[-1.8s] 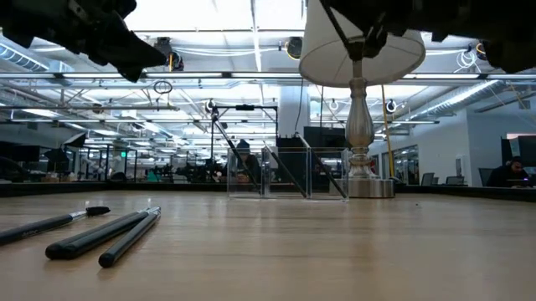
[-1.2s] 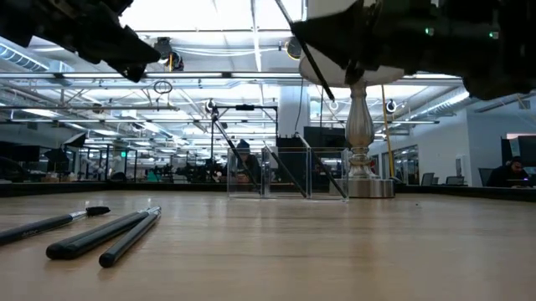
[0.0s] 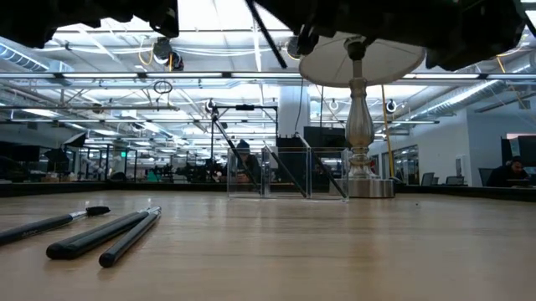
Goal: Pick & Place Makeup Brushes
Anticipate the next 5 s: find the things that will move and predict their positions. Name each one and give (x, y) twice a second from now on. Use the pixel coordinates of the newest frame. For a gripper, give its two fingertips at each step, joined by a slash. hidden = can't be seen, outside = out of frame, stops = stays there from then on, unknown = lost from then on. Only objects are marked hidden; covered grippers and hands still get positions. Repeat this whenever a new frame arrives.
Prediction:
black makeup brush with rounded head: (257, 17) (242, 20) (229, 23) (228, 26) (222, 29) (213, 38) (211, 60) (208, 82) (231, 94) (242, 113) (244, 141)
robot's left gripper: outside outside outside outside outside outside (180, 29)/(180, 29) (202, 66)/(202, 65) (230, 66)/(231, 65) (243, 90)/(245, 90) (247, 120)/(248, 120)
robot's right gripper: outside outside outside outside outside outside/(211, 11) outside (258, 23)/(259, 23) (270, 31)/(270, 31) (275, 38)/(275, 38) (273, 32)/(273, 32)

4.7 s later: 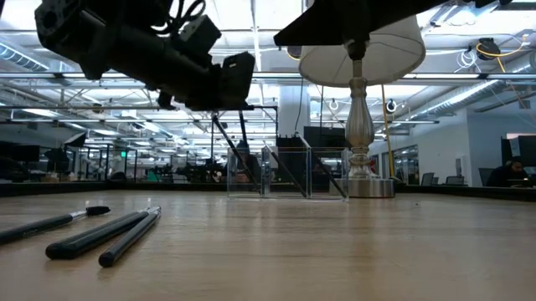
black makeup brush with rounded head: (242, 124) (245, 152) (244, 155) (243, 158) (242, 160) (242, 160) (242, 160) (242, 160) (242, 160) hidden (242, 160)
black makeup brush with fine tip: (134, 235) (134, 235) (134, 235) (134, 235) (134, 235) (134, 235) (134, 235) (134, 235) (138, 234) (118, 237) (151, 237)
black makeup brush with long silver ferrule: (112, 232) (112, 232) (112, 232) (112, 232) (112, 232) (112, 232) (112, 232) (112, 232) (112, 232) (112, 232) (131, 230)
black makeup brush with short bristles: (97, 232) (97, 232) (97, 232) (97, 232) (97, 232) (97, 232) (97, 232) (97, 232) (97, 232) (97, 232) (108, 232)
robot's left gripper: (244, 106)/(245, 106) (245, 128)/(246, 128) (241, 133)/(249, 131) (203, 38)/(211, 38) (158, 33)/(157, 33) (136, 26)/(135, 26) (140, 18)/(139, 17) (147, 24)/(146, 24) (148, 28)/(147, 27) (146, 30)/(145, 30) (146, 32)/(145, 31)
robot's right gripper: (274, 34)/(274, 34) (272, 29)/(272, 29) (272, 29)/(272, 29) (271, 28)/(271, 28) (257, 32)/(257, 32) (267, 58)/(267, 58) (115, 77)/(115, 77) (111, 139)/(111, 139) (129, 188)/(129, 188) (170, 210)/(170, 210) (133, 112)/(133, 112)

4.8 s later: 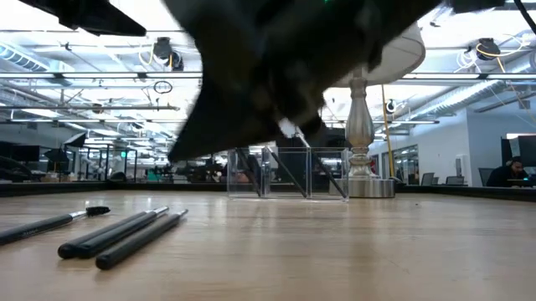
black makeup brush with fine tip: (143, 237) (162, 237) (189, 237) (323, 242) hidden hidden hidden hidden hidden hidden hidden
black makeup brush with long silver ferrule: (122, 230) (145, 230) (167, 231) (280, 231) (382, 234) (485, 233) hidden hidden hidden hidden hidden
robot's right gripper: (167, 140)/(167, 140) (144, 137)/(144, 137) (147, 181)/(147, 181) (176, 210)/(176, 210) (222, 78)/(222, 78) outside outside outside outside outside outside

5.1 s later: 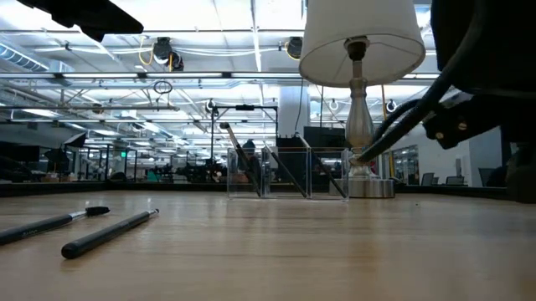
black makeup brush with long silver ferrule: hidden hidden hidden hidden hidden hidden hidden (418, 129) (318, 64) (319, 88) (320, 103)
robot's left gripper: (142, 29)/(141, 27) (141, 30)/(139, 29) (136, 34)/(134, 32) (137, 34)/(135, 33) (137, 34)/(135, 33) (137, 34)/(135, 33) (137, 34)/(135, 33) (137, 32)/(135, 31) (138, 31)/(136, 29) (138, 38)/(136, 38) (152, 28)/(151, 28)
robot's right gripper: outside (432, 115)/(432, 115) (490, 112)/(525, 122) outside outside outside (533, 203)/(533, 203) (361, 108)/(361, 109) (302, 38)/(302, 38) (316, 71)/(316, 71) (314, 88)/(314, 88)

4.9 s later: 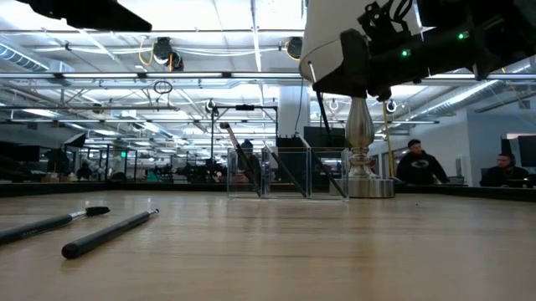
black makeup brush with long silver ferrule: (321, 104) (315, 99) (310, 95) (305, 94) (310, 106) (316, 122) (316, 132) (317, 140) (320, 154) (321, 161) (321, 162)
robot's left gripper: (151, 27)/(150, 27) (153, 14)/(152, 14) stops
robot's right gripper: (313, 83)/(313, 83) (310, 71)/(310, 71) (288, 59)/(288, 59) (299, 68)/(299, 68) (295, 77)/(295, 77) (308, 99)/(308, 99) (302, 104)/(302, 104) (303, 121)/(303, 121) (304, 128)/(304, 128) (305, 137)/(305, 137) (305, 139)/(306, 139)

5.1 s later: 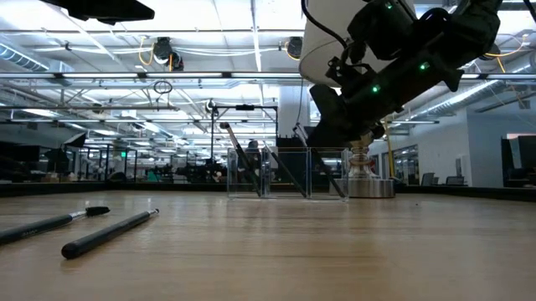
robot's right gripper: (304, 138)/(307, 139) (296, 126)/(299, 127) (309, 50)/(310, 50) (507, 15)/(507, 15) outside outside outside outside outside outside outside

